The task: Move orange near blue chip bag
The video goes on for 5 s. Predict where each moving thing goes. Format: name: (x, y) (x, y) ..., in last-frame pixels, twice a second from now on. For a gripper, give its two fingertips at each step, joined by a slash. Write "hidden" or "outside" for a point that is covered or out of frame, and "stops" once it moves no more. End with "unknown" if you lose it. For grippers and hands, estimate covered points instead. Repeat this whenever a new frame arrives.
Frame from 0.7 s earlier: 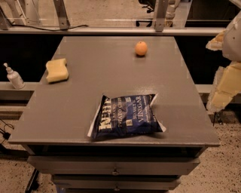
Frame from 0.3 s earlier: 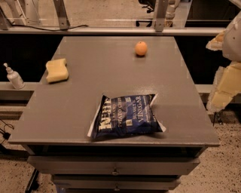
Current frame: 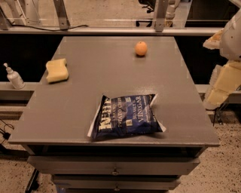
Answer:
orange: (141, 49) (141, 49) (141, 49) (141, 49) (141, 49) (141, 49) (141, 49) (141, 49) (143, 46) (144, 44) (142, 43)
robot gripper: (207, 107)/(204, 45) (188, 92)/(190, 40) (172, 78)/(179, 35) (156, 67)/(168, 31) (145, 62)/(159, 32) (137, 58)/(153, 32) (135, 56)/(152, 32) (134, 55)/(150, 35) (136, 52)/(146, 38) (138, 49)/(143, 39) (137, 48)/(142, 38)

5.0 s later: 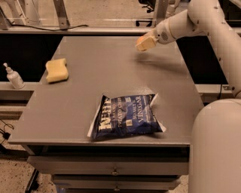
orange: (142, 43) (148, 46) (159, 54) (170, 64) (173, 79) (177, 93) (175, 106) (171, 109) (169, 109) (167, 110) (165, 116)
robot gripper: (137, 48)/(142, 38) (143, 52)/(147, 41) (155, 59)/(158, 48) (166, 71)/(168, 57) (170, 86)/(169, 71) (174, 101)/(171, 85) (172, 115)/(168, 97) (168, 118)/(165, 100) (165, 118)/(163, 100) (168, 122)/(164, 95) (177, 135)/(168, 86)

